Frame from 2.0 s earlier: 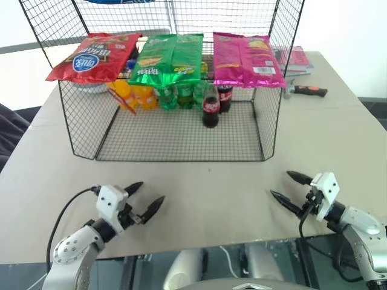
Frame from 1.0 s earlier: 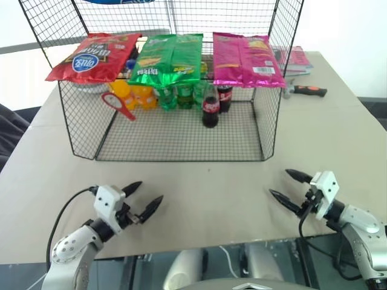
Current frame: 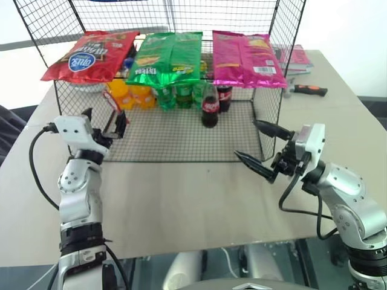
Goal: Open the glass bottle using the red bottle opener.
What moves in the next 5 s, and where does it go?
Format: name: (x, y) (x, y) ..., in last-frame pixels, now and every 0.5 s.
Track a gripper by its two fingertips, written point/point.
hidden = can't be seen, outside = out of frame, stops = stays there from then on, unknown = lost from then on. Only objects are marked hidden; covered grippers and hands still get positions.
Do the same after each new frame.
red bottle opener: (114, 105) (114, 103) (112, 97) (106, 95) (97, 95) (88, 94) (159, 122) (203, 147) (212, 150) (212, 148) (212, 145)
left gripper: (91, 108)/(124, 109) (96, 98)/(126, 100) (106, 98)/(116, 99) (103, 98)/(108, 99) (94, 98)/(99, 99) (85, 98)/(90, 99) (157, 128)/(162, 128) (197, 149)/(204, 152) (205, 151)/(212, 154) (205, 149)/(212, 151) (206, 147)/(212, 148)
right gripper: (253, 121)/(234, 152) (251, 122)/(232, 152) (248, 124)/(229, 153) (247, 124)/(229, 154) (248, 125)/(229, 155) (248, 126)/(230, 155) (241, 141)/(228, 169) (219, 169)/(213, 192) (209, 174)/(205, 193) (208, 176)/(205, 191) (208, 178)/(204, 189)

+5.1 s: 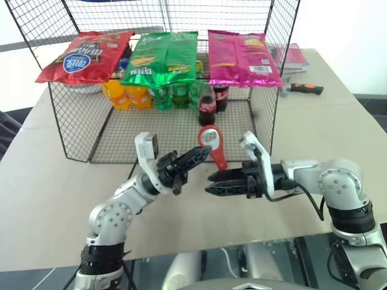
red bottle opener: (212, 145) (213, 148) (216, 151) (224, 148) (253, 132) (261, 123) (256, 127) (259, 122) (263, 117) (261, 113) (255, 112)
glass cola bottle: (207, 106) (207, 106) (207, 106) (208, 106) (211, 106) (212, 105) (211, 106) (206, 108) (201, 110) (185, 146) (183, 156)
left gripper: (206, 146)/(212, 147) (207, 150)/(213, 152) (209, 152)/(216, 153) (206, 147)/(216, 151) (193, 117)/(213, 132) (198, 99)/(221, 114) (207, 92)/(229, 102) (201, 96)/(224, 105) (195, 100)/(218, 108) (182, 135)/(205, 147) (179, 142)/(205, 157)
right gripper: (207, 178)/(204, 189) (204, 171)/(200, 179) (206, 171)/(203, 176) (214, 167)/(212, 170) (244, 141)/(240, 144) (253, 126)/(250, 128) (249, 130)/(246, 132) (252, 125)/(249, 127) (256, 120)/(252, 122) (253, 115)/(250, 117) (248, 115)/(245, 117)

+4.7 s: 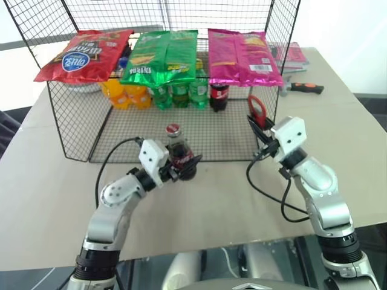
red bottle opener: (258, 112) (254, 113) (250, 115) (248, 115) (228, 120) (209, 125) (210, 121) (213, 119) stops
left gripper: (178, 143)/(202, 155) (180, 141)/(206, 158) (183, 125)/(207, 143) (187, 128)/(200, 140) (188, 128)/(200, 139) (189, 128)/(200, 138) (189, 130)/(197, 143) (190, 133)/(202, 154) (190, 128)/(205, 153) (191, 132)/(205, 157) (191, 132)/(204, 158)
right gripper: (250, 114)/(247, 116) (247, 115)/(243, 117) (243, 118)/(239, 120) (242, 118)/(238, 120) (226, 118)/(223, 121) (209, 118)/(207, 123) (212, 115)/(210, 119) (214, 113)/(212, 117) stops

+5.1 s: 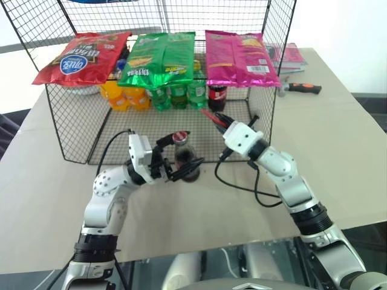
red bottle opener: (213, 118) (213, 119) (213, 120) (212, 121) (212, 122) (210, 125) (204, 132) (194, 133) (191, 135) (187, 136) (183, 134)
left gripper: (190, 132)/(204, 158) (192, 136)/(201, 153) (191, 135)/(201, 153) (191, 134)/(201, 152) (192, 132)/(201, 148) (192, 130)/(200, 145) (190, 130)/(199, 144) (189, 130)/(199, 143) (188, 131)/(198, 143) (182, 131)/(192, 143) (179, 131)/(192, 143)
right gripper: (215, 112)/(212, 117) (215, 114)/(212, 118) (215, 115)/(212, 120) (214, 116)/(211, 120) (213, 117)/(211, 122) (211, 119)/(209, 124) (207, 121)/(205, 125) (202, 119)/(200, 124) (201, 123)/(198, 128) (198, 126)/(195, 130) (193, 116)/(192, 120)

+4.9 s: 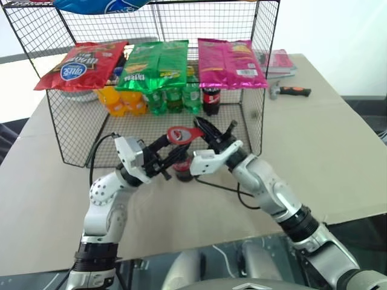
red bottle opener: (184, 135) (176, 132) (194, 116) (209, 106) (214, 106) (215, 108) (215, 109) (213, 109) (214, 114) (217, 122) (221, 123)
left gripper: (180, 131)/(190, 144) (177, 132)/(198, 138) (180, 130)/(195, 139) (177, 132)/(192, 145) (172, 134)/(190, 148) (171, 136)/(189, 149) (170, 137)/(188, 149) (171, 133)/(192, 152) (174, 135)/(194, 157) (178, 136)/(195, 160) (182, 133)/(197, 158)
right gripper: (195, 117)/(193, 121) (186, 109)/(184, 113) (203, 101)/(201, 105) (218, 97)/(215, 101) (221, 98)/(219, 102) (221, 100)/(219, 104) (221, 100)/(218, 105) (219, 101)/(217, 105) (216, 108)/(214, 113) (217, 122)/(214, 127) (222, 122)/(218, 127)

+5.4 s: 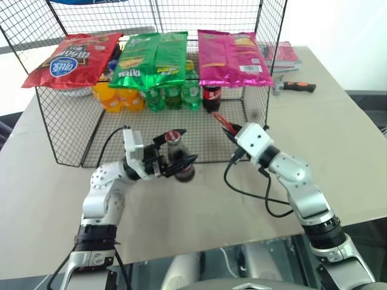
red bottle opener: (225, 123) (226, 123) (226, 123) (226, 123) (225, 124) (223, 124) (214, 127) (198, 132) (188, 134) (183, 135) (181, 137)
left gripper: (186, 130)/(198, 156) (188, 131)/(197, 152) (188, 132)/(198, 153) (187, 132)/(197, 153) (185, 132)/(195, 152) (185, 131)/(194, 149) (185, 131)/(193, 146) (184, 132)/(192, 146) stops
right gripper: (226, 122)/(222, 127) (227, 121)/(223, 127) (227, 121)/(224, 126) (226, 121)/(223, 126) (225, 121)/(222, 126) (223, 120)/(221, 125) (215, 120)/(213, 124) (202, 121)/(200, 125) (195, 123)/(193, 127) (192, 126)/(190, 131) (192, 126)/(189, 130)

